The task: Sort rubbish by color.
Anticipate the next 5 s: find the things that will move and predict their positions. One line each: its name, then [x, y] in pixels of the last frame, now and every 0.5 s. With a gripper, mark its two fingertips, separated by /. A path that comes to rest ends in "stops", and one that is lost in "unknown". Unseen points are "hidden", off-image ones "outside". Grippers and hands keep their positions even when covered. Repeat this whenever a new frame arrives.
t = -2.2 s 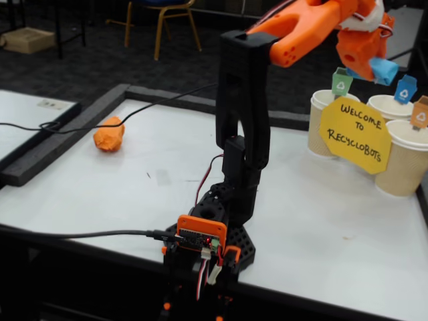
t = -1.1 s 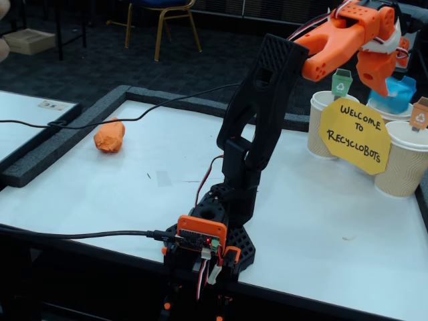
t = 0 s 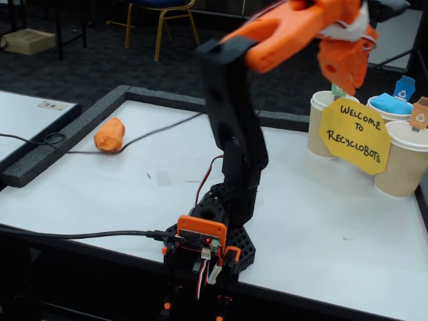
gripper: [358, 91]/[358, 91] [324, 67]/[324, 67] [316, 89]/[316, 89] [318, 93]/[318, 93] [265, 81]/[265, 81] [185, 88]/[185, 88] [156, 101]/[156, 101] [150, 112]/[150, 112] [145, 124]/[145, 123] [138, 132]/[131, 122] [132, 136]/[124, 123]

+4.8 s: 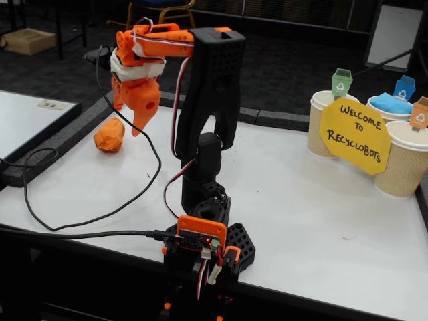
orange crumpled paper: [110, 135] [110, 135] [115, 131] [140, 145] [146, 149] stops
gripper: [135, 136]/[126, 123] [127, 140]/[118, 128] [116, 139]/[112, 134] [116, 135]/[111, 129] [155, 133]/[148, 119] [171, 120]/[165, 104] [173, 109]/[166, 93] [176, 141]/[169, 125] [162, 142]/[152, 125] [161, 154]/[152, 139] [157, 154]/[152, 146]

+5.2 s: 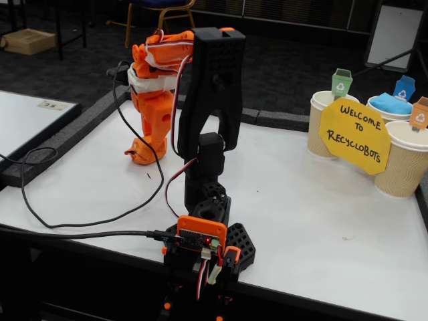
orange crumpled paper: [147, 150] [148, 137] [153, 102] [191, 71] [237, 71] [282, 70] [310, 60] [310, 51] [312, 50] [326, 51] [348, 54]
gripper: [155, 150]/[154, 148] [156, 143]/[155, 142] [158, 101]/[158, 99] [204, 69]/[204, 66] [252, 72]/[253, 70] [296, 88]/[297, 86] [310, 61]/[311, 59] [309, 55]/[310, 52] [310, 54]/[311, 52] [317, 52]/[318, 49] [349, 59]/[350, 56]

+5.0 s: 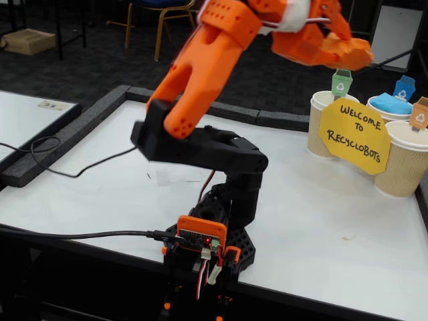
orange crumpled paper: [348, 54] [389, 86] [413, 107] [416, 115] [412, 117] [409, 130] stops
gripper: [349, 59]/[350, 56] [389, 90]/[390, 88] [416, 109]/[418, 107] [421, 118]/[423, 116] [416, 116]/[422, 109] [409, 122]/[419, 113] [388, 87]/[388, 87] [339, 92]/[339, 91] [324, 91]/[324, 91] [266, 86]/[266, 86] [186, 82]/[186, 82]

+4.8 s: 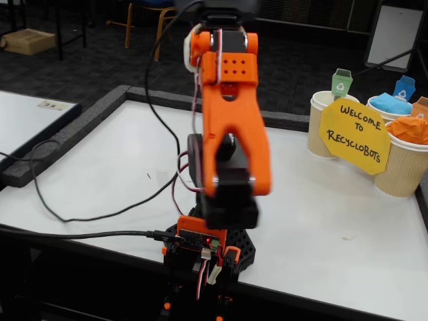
gripper: [210, 82]/[210, 82] [179, 82]/[179, 82] [185, 85]/[185, 85] [255, 94]/[255, 94] [305, 105]/[305, 105] [318, 85]/[318, 85] [319, 80]/[319, 80] [314, 65]/[314, 64] [291, 67]/[291, 67] [265, 128]/[265, 127] [254, 158]/[254, 158]

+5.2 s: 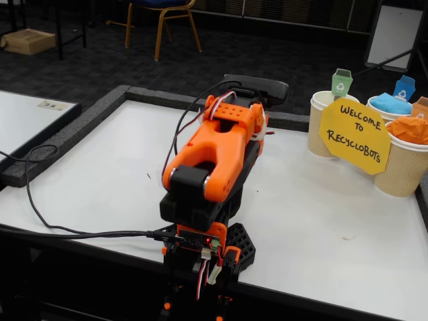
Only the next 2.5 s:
gripper: [253, 158]/[253, 158] [250, 169]/[250, 169] [248, 174]/[248, 174] stops

